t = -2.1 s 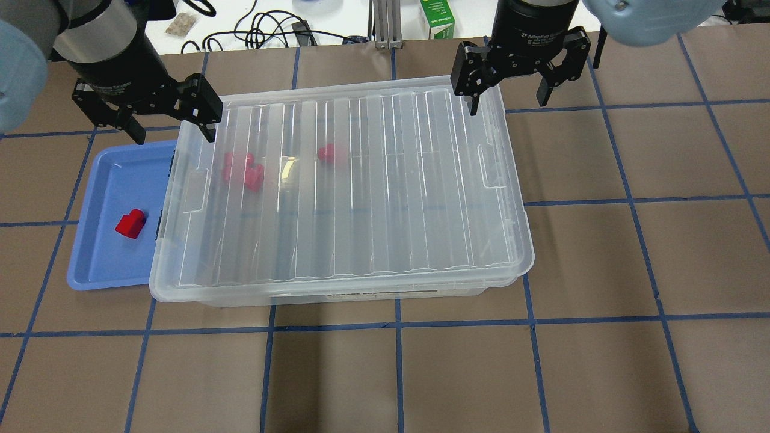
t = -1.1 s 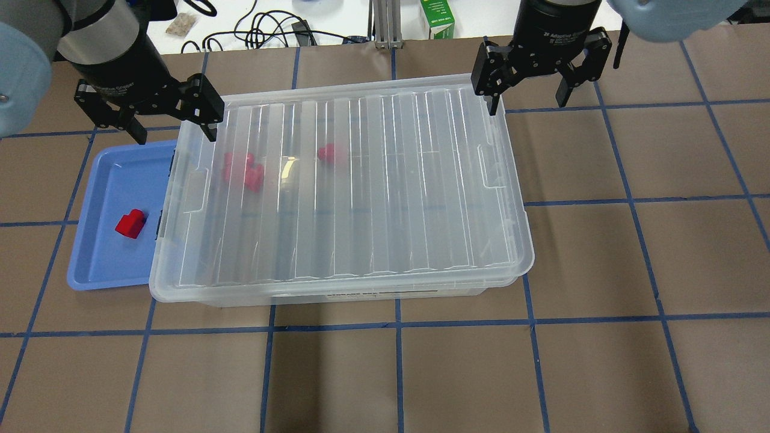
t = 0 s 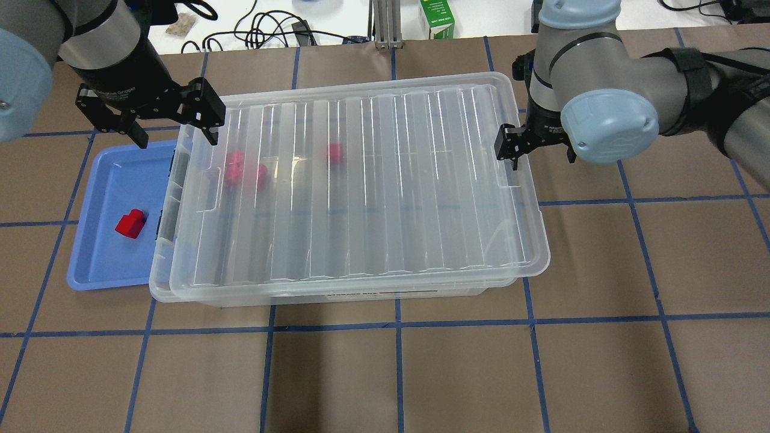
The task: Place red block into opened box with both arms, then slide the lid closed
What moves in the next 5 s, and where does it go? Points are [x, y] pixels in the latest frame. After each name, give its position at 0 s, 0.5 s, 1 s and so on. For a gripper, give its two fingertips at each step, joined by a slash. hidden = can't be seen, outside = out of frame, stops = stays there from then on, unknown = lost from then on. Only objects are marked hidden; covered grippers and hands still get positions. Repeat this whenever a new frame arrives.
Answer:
clear plastic lid: [357, 184] [419, 181] [454, 180] [474, 180] stops
robot's left gripper: [149, 143]/[213, 139] [148, 143]/[212, 140] [148, 144]/[212, 141] [148, 145]/[212, 141] [148, 144]/[212, 140] [144, 138]/[208, 134] [98, 142]/[157, 135] [75, 179]/[122, 174] [97, 204]/[135, 203] [113, 214]/[147, 218] [119, 228]/[149, 232]
robot's right gripper: [518, 165]/[570, 158] [577, 166]/[632, 153] [616, 173]/[673, 161] [638, 175]/[697, 162] [644, 169]/[705, 156] [652, 141]/[719, 127] [558, 115]/[624, 113] [509, 122]/[575, 125] [502, 118]/[567, 123] [504, 113]/[568, 118] [504, 110]/[568, 115]

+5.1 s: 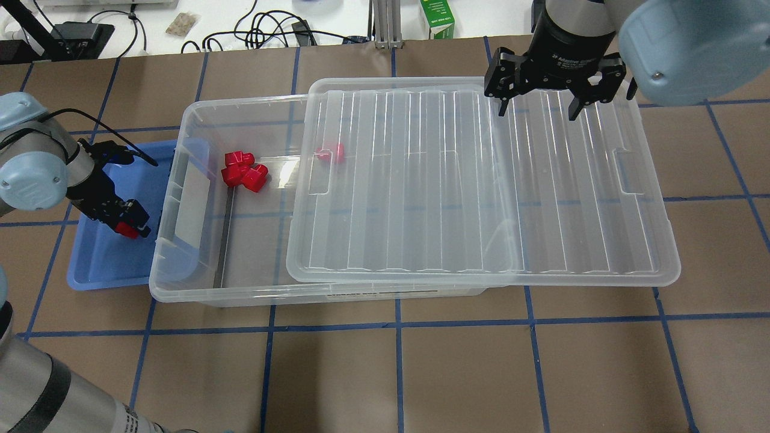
clear plastic lid: [478, 180] [478, 180] [478, 180] [478, 180] [478, 180] [478, 180] [478, 180] [474, 180] [449, 180] [412, 182] [376, 183]
red block: [130, 225] [124, 203] [130, 154] [177, 165] [229, 191] [250, 213] [260, 224] stops
robot's left gripper: [120, 229]/[148, 234] [119, 214]/[132, 217] [116, 161]/[131, 162] [181, 161]/[198, 161] [226, 201]/[242, 200] [244, 221]/[260, 221] [224, 192]/[262, 191] [185, 143]/[237, 142] [170, 137]/[231, 145] [150, 132]/[211, 134] [145, 130]/[206, 130]
robot's right gripper: [504, 110]/[568, 115] [504, 110]/[567, 114] [503, 110]/[566, 115] [505, 110]/[569, 115] [528, 107]/[592, 111] [590, 100]/[653, 98] [687, 137]/[745, 135] [671, 173]/[725, 173] [637, 174]/[688, 172] [586, 169]/[635, 164] [548, 169]/[595, 164]

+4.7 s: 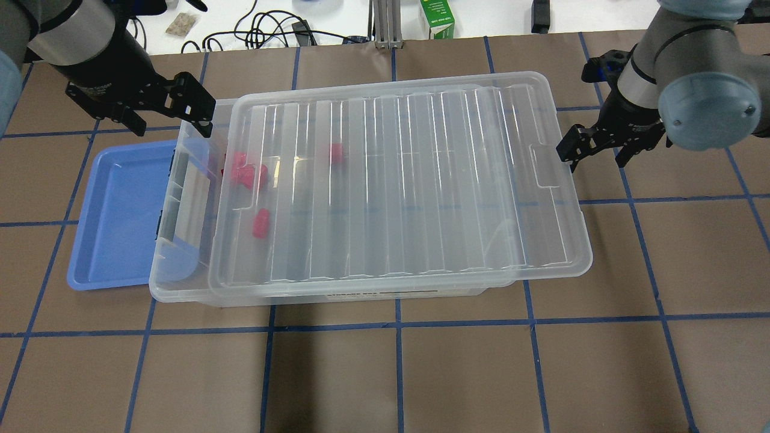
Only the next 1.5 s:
clear plastic lid: [396, 183] [366, 184] [351, 184] [344, 184]
robot's right gripper: [570, 169]/[618, 164] [539, 168]/[587, 163] [520, 161]/[569, 155] [515, 109]/[571, 105]

